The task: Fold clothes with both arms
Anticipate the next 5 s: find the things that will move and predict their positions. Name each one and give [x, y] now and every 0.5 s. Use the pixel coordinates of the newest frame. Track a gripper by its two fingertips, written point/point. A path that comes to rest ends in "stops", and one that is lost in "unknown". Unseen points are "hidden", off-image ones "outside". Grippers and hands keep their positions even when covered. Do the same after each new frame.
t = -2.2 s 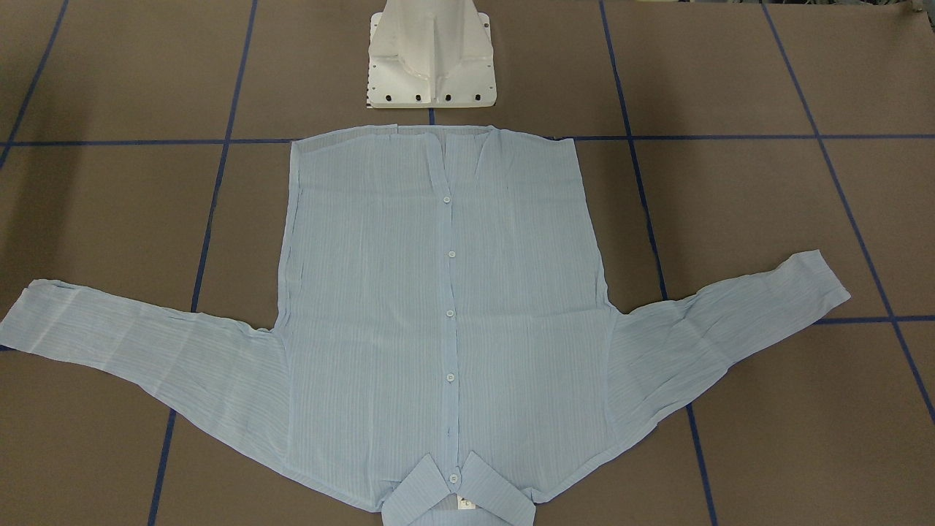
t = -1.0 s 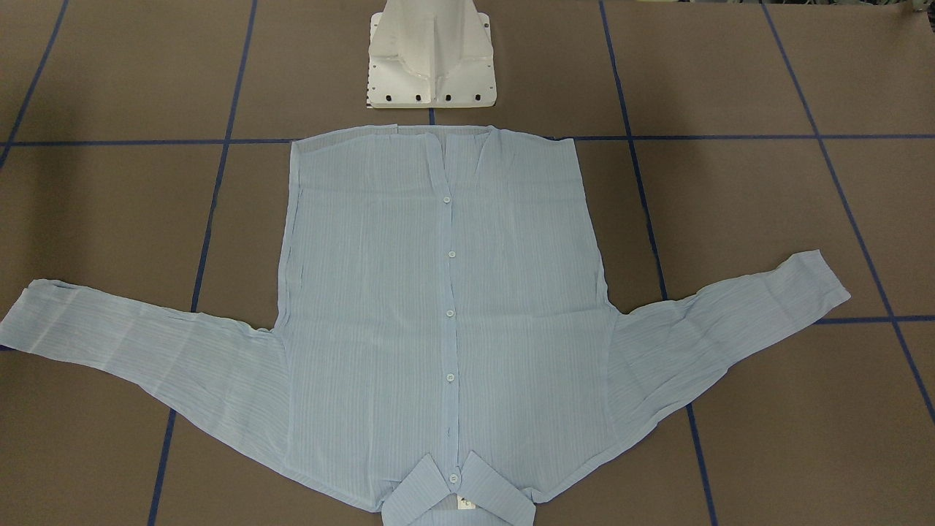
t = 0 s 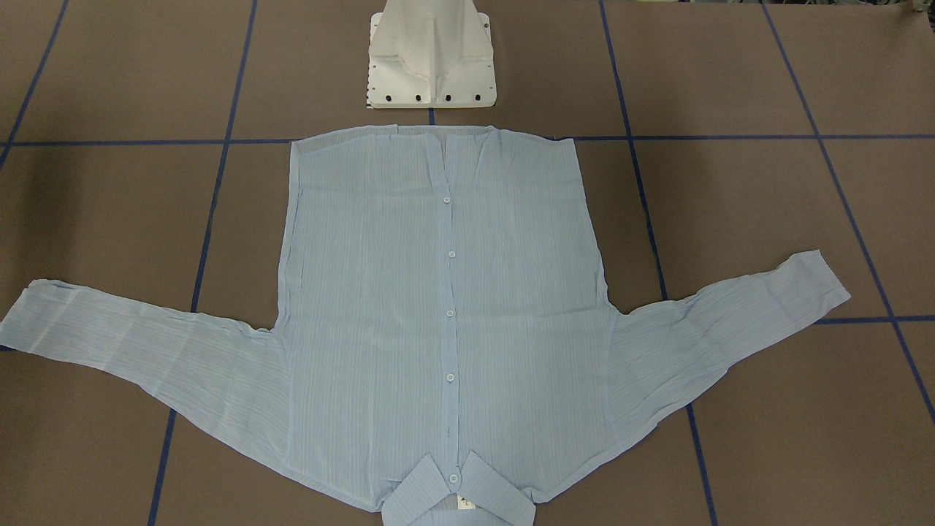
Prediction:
light blue button-up shirt: [435, 330] [435, 330] [435, 330] [435, 330] [435, 330] [435, 330] [435, 330] [444, 330] [453, 329] [461, 328] [465, 327]
robot's right gripper: outside outside [15, 345]/outside [6, 345]/outside [6, 339]/outside [13, 337]/outside outside [11, 339]/[11, 339] [73, 343]/[73, 343] [241, 352]/[241, 352] [382, 338]/[382, 338]

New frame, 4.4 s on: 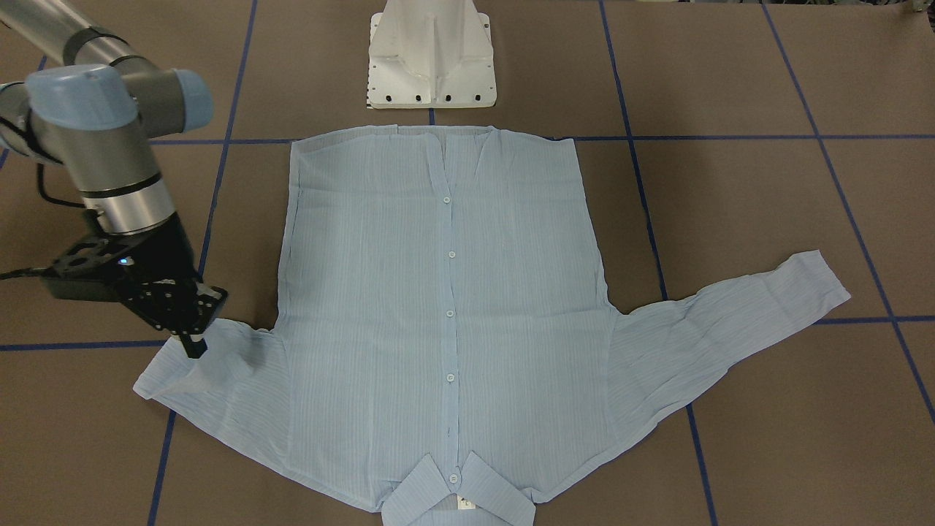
robot's left gripper: outside outside outside outside outside outside outside/[927, 230] [900, 253]/[854, 243] [842, 253]/[813, 248] [830, 255]/[804, 250] [825, 257]/[798, 252]
robot's right gripper: [199, 355]/[199, 355] [347, 340]/[347, 340] [474, 329]/[474, 329] [532, 325]/[529, 325] [594, 318]/[529, 319] [520, 335]/[448, 334] [301, 323]/[224, 336] [127, 268]/[49, 288] [103, 255]/[24, 274] stops

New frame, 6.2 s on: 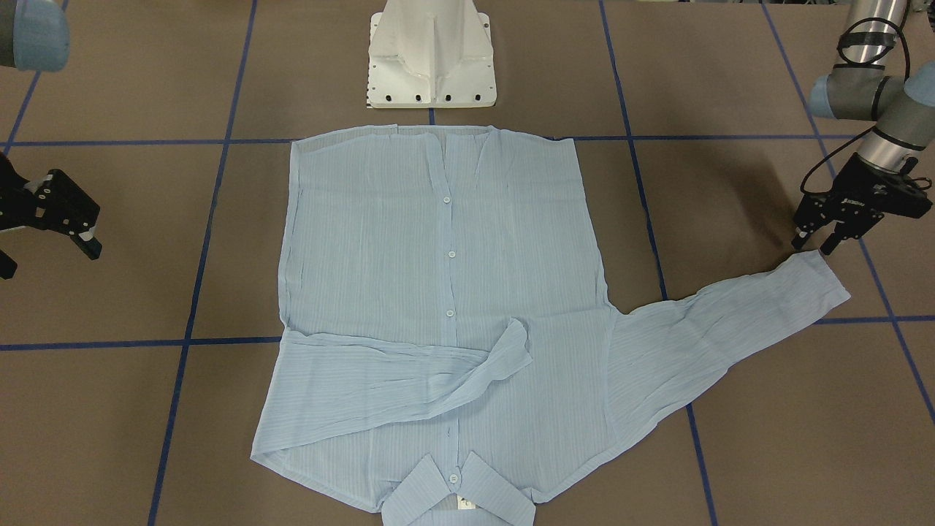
light blue button-up shirt: [469, 326] [469, 326] [469, 326] [466, 326] [461, 325] [455, 325] [452, 324] stops
robot's left gripper: [821, 254]/[794, 248] [816, 257]/[798, 253] [809, 255]/[809, 255] [830, 267]/[830, 267] [810, 305]/[810, 305] [643, 320]/[643, 320] [483, 334]/[483, 333] [405, 335]/[405, 335] [388, 317]/[361, 311] [440, 291]/[382, 276] [520, 227]/[468, 207]
robot's right gripper: [96, 256]/[18, 274] [97, 255]/[18, 273] [97, 254]/[19, 272] [97, 253]/[20, 271] [97, 252]/[20, 269] [98, 252]/[21, 269] [99, 252]/[22, 269] [99, 254]/[22, 271] [100, 255]/[24, 271] [165, 245]/[95, 257] [293, 193]/[236, 198]

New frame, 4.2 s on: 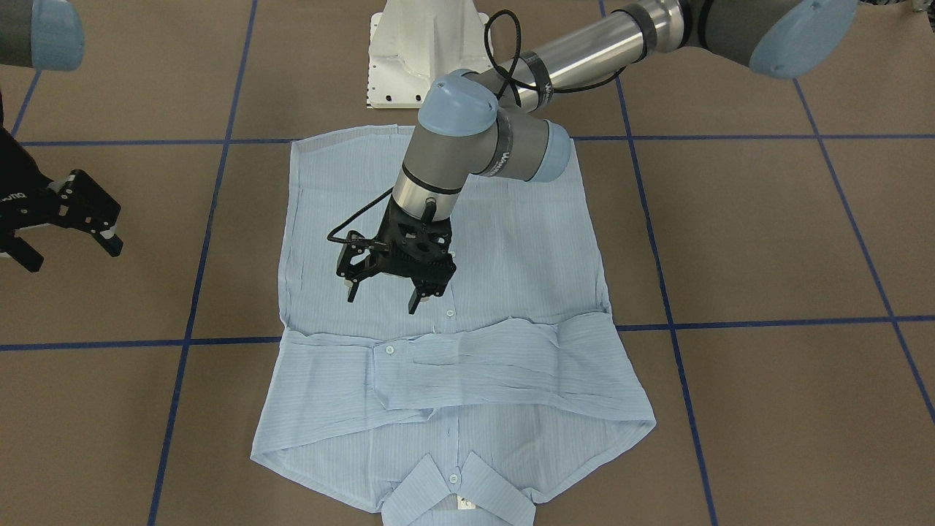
robot's left gripper: [406, 311]/[355, 300] [482, 256]/[427, 238] [555, 200]/[505, 182] [575, 152]/[532, 145] [581, 146]/[546, 144] [580, 152]/[556, 153] [570, 150]/[560, 151] [563, 147]/[563, 147] [556, 141]/[556, 141] stops
robot's right gripper: [116, 253]/[42, 267] [230, 226]/[165, 234] [318, 160]/[265, 162] [316, 133]/[266, 135] [316, 131]/[266, 133] [317, 131]/[267, 133] [318, 130]/[268, 133] [315, 131]/[266, 134] [294, 134]/[247, 139] [275, 152]/[233, 154] [283, 159]/[247, 161]

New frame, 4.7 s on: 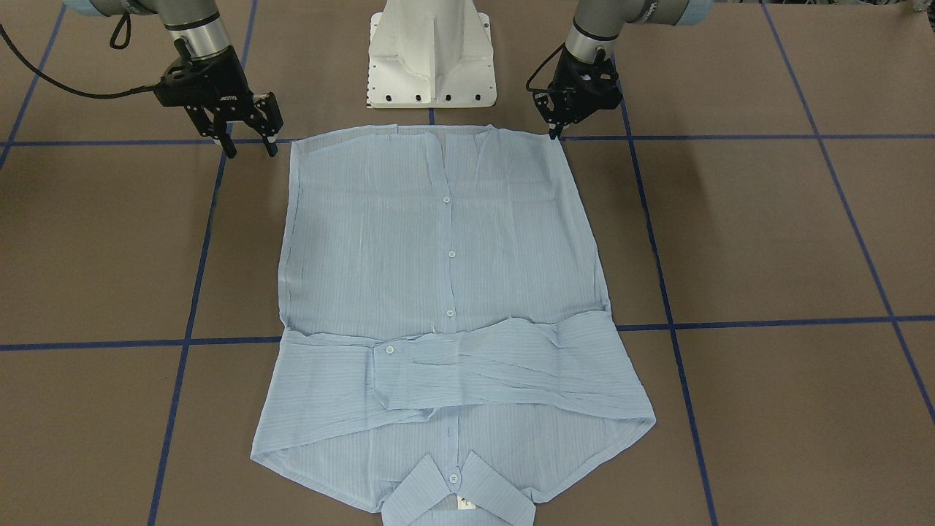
light blue button-up shirt: [447, 323] [447, 323] [447, 323] [447, 323] [447, 323] [447, 323] [447, 323] [440, 295] [431, 256] [421, 217] [419, 225]
robot's left gripper: [553, 139]/[553, 139] [552, 141]/[552, 141] [552, 141]/[552, 141] [553, 142]/[553, 142] [553, 142]/[553, 142] [553, 142]/[552, 142] [552, 141]/[552, 141] [550, 138]/[550, 138] [538, 97]/[538, 97] outside [544, 56]/[544, 55]
robot's right gripper: [275, 156]/[236, 157] [287, 161]/[255, 162] [300, 156]/[270, 156] [308, 154]/[283, 153] [309, 153]/[288, 153] [309, 152]/[288, 152] [305, 153]/[293, 152] [295, 153]/[294, 153] [273, 100]/[273, 100] [253, 26]/[253, 26] [268, 56]/[268, 56]

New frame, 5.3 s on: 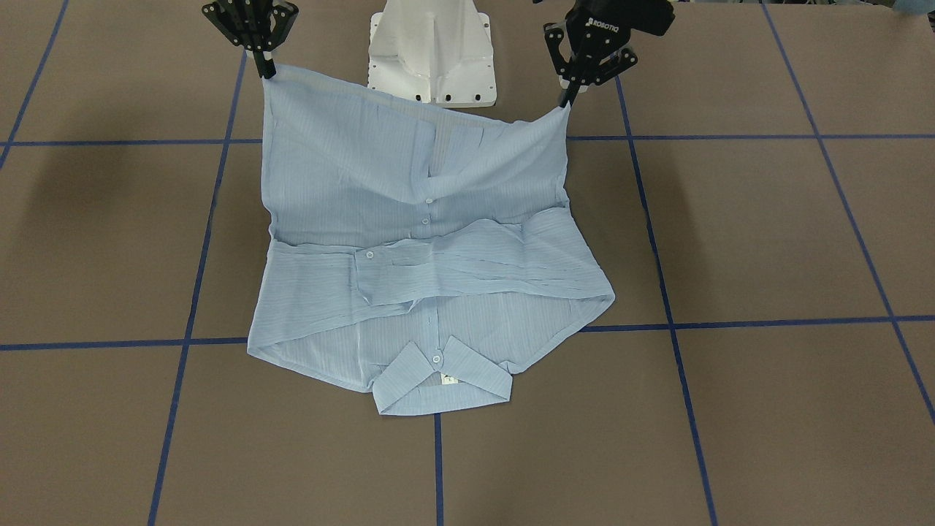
light blue button-up shirt: [419, 245] [423, 264] [426, 282] [427, 293] [427, 295] [428, 295] [428, 295] [428, 295] [428, 295] [428, 295] [453, 295]
robot's left gripper: [564, 110]/[564, 109] [580, 206]/[580, 206] [589, 289]/[588, 289] [604, 316]/[604, 316] [613, 323]/[613, 323] [625, 317]/[599, 311] [636, 267]/[585, 252] [602, 218]/[558, 207] [573, 207]/[548, 201] [554, 201]/[554, 201] [582, 208]/[582, 208]
robot's right gripper: [270, 80]/[270, 80] [287, 180]/[287, 180] [277, 293]/[277, 293] [254, 332]/[254, 332] [252, 337]/[251, 337] [281, 335]/[240, 329] [290, 321]/[231, 316] stops

